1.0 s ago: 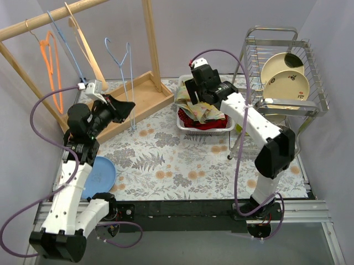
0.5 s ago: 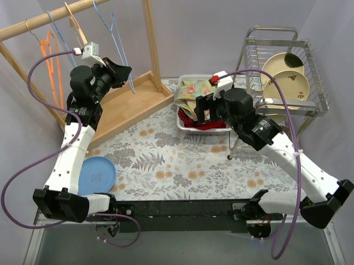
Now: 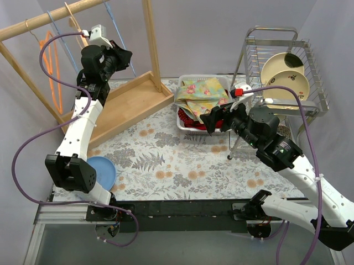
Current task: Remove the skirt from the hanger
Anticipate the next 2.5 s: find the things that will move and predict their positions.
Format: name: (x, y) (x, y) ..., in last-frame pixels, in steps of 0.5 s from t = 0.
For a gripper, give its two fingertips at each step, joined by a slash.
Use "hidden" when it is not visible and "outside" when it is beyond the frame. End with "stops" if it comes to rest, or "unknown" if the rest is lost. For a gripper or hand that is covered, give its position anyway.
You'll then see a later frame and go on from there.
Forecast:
robot's left gripper: (130, 53)/(131, 53) (128, 63)/(142, 60) (131, 90)/(145, 97) (142, 120)/(151, 132) (141, 123)/(149, 137) (140, 123)/(149, 137)
robot's right gripper: (201, 114)/(220, 106) (198, 119)/(216, 109) (208, 125)/(225, 116) (218, 130)/(235, 122) (214, 134)/(231, 126) (214, 135)/(230, 126)

